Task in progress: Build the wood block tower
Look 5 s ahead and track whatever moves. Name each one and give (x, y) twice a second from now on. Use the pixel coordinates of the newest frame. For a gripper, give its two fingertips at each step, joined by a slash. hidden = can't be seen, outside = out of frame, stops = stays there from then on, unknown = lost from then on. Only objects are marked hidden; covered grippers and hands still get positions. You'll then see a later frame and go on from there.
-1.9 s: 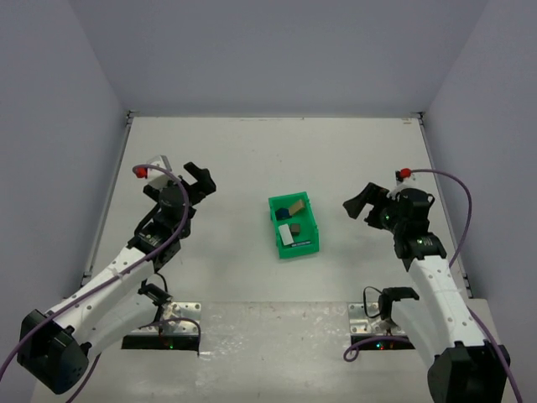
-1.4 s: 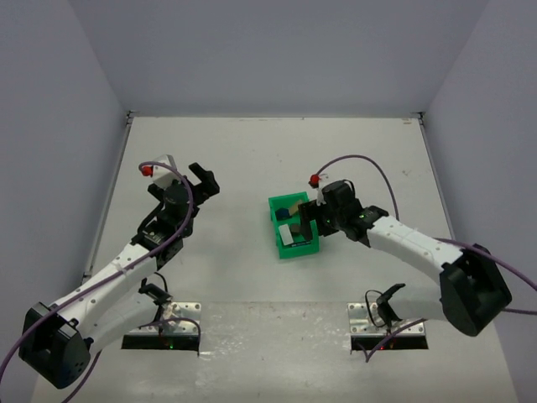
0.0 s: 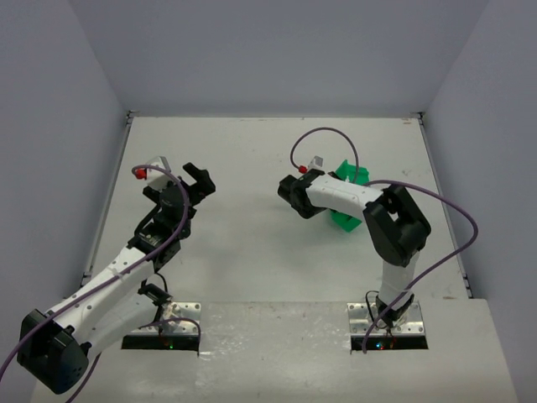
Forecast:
green plastic bin: (349, 196) (354, 199) (347, 197) (342, 214) (342, 227) (339, 215) (342, 196) (347, 178) (353, 158) (356, 156) (357, 161)
robot's left gripper: (177, 184)/(204, 171) (175, 186)/(202, 173) (175, 187)/(202, 173) (174, 186)/(202, 173) (175, 186)/(202, 173) (175, 186)/(202, 173) (176, 186)/(203, 173) (175, 186)/(202, 173) (176, 186)/(203, 173) (180, 188)/(207, 176) (187, 185)/(215, 175)
robot's right gripper: (362, 196)/(364, 194) (362, 195)/(363, 193) (351, 191)/(352, 188) (329, 192)/(329, 188) (324, 210)/(323, 207) (325, 199)/(325, 197) (334, 177)/(335, 175) (371, 141)/(373, 141) (379, 127)/(381, 127) (367, 133)/(387, 132) (374, 123)/(401, 126)

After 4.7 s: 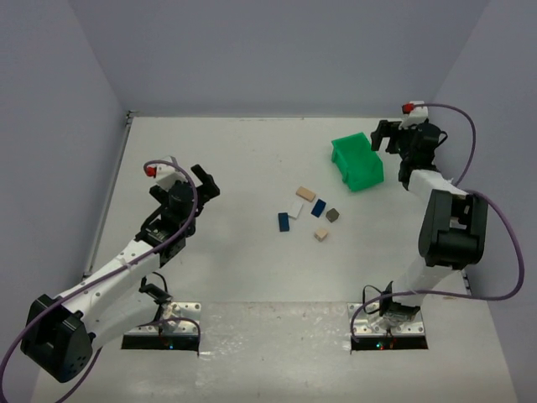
tan wooden cube: (321, 234) (321, 234) hidden hidden hidden hidden hidden hidden hidden hidden (258, 260)
robot's left gripper: (182, 188)/(209, 176) (193, 184)/(221, 176) (200, 184)/(228, 178) (201, 184)/(228, 178) (201, 184)/(228, 178) (191, 188)/(218, 178) (188, 187)/(214, 176) (188, 189)/(214, 177) (188, 189)/(213, 177) stops
robot's right gripper: (372, 131)/(398, 132) (340, 157)/(367, 159) (311, 233)/(336, 230) (312, 240)/(324, 235) (310, 232)/(316, 230) (261, 229)/(268, 228) (254, 256)/(262, 254) (260, 264)/(270, 262) (252, 263)/(269, 260) (245, 265)/(264, 261) (282, 214)/(310, 211)

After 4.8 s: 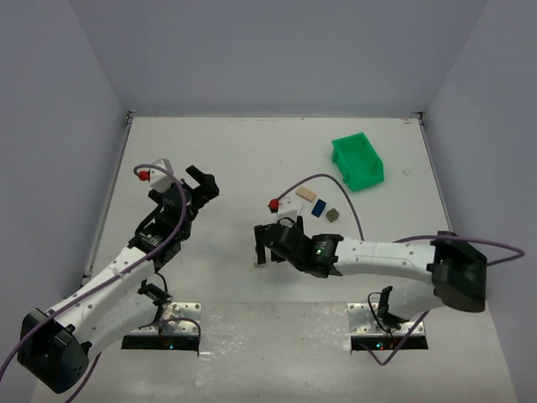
dark grey cube: (332, 215) (331, 216) (331, 217) (331, 222) hidden (276, 260) (276, 261) (275, 261) (274, 261) (274, 261) hidden
robot's right gripper: (257, 247)/(282, 242) (313, 214)/(339, 207) (323, 216)/(332, 213) (322, 222)/(329, 221) (290, 250)/(297, 250) (272, 256)/(279, 256) (271, 258)/(278, 259) (270, 258)/(278, 258) (268, 258)/(279, 258) (263, 257)/(280, 256) (272, 267)/(297, 254)

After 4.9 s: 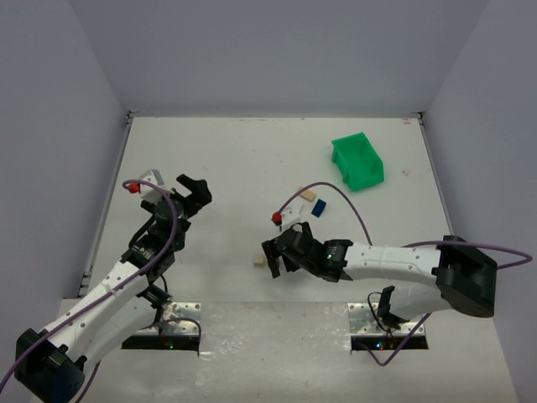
robot's left gripper: (178, 195)/(203, 181) (179, 196)/(204, 183) (179, 196)/(204, 183) (179, 196)/(204, 183) (179, 196)/(204, 183) (179, 197)/(204, 183) (179, 197)/(204, 183) (179, 197)/(204, 183) (179, 197)/(204, 183) (180, 197)/(205, 184) (197, 194)/(224, 187)
robot's right gripper: (268, 263)/(294, 252) (277, 278)/(300, 261) (274, 273)/(297, 258) (271, 268)/(295, 254) (271, 268)/(295, 254) (275, 274)/(299, 258) (274, 269)/(298, 255) (273, 266)/(298, 253) (277, 268)/(301, 254) (285, 262)/(311, 248) (317, 210)/(345, 213)

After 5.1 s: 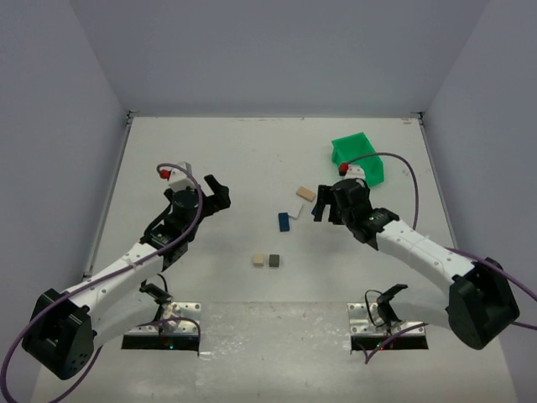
white flat block: (295, 210) (295, 210) (295, 210) hidden hidden (279, 218) (278, 219) (277, 220) (265, 228) hidden hidden
robot's left gripper: (199, 194)/(226, 188) (203, 192)/(230, 187) (204, 192)/(231, 188) (203, 192)/(230, 187) (215, 193)/(241, 192) (259, 209)/(277, 219) (264, 214)/(273, 218) (272, 215)/(273, 216) (264, 218)/(265, 218) (255, 249)/(257, 249) (251, 245)/(253, 245)
robot's right gripper: (316, 209)/(344, 212) (291, 207)/(317, 212) (289, 205)/(313, 211) (296, 210)/(303, 212) (289, 218)/(296, 216) (274, 222)/(277, 215) (273, 224)/(276, 217) (274, 223)/(277, 216) (280, 236)/(295, 211) (305, 215)/(331, 203) (311, 212)/(338, 203)

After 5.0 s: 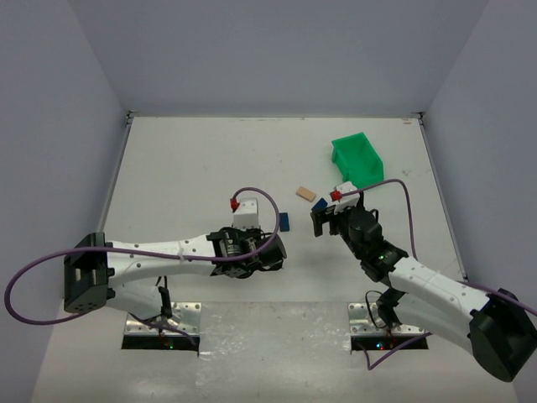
robot's left gripper: (251, 245)/(253, 245) (253, 249)/(255, 249) (254, 250)/(256, 250) (255, 251)/(257, 251) (256, 251)/(259, 251) stops

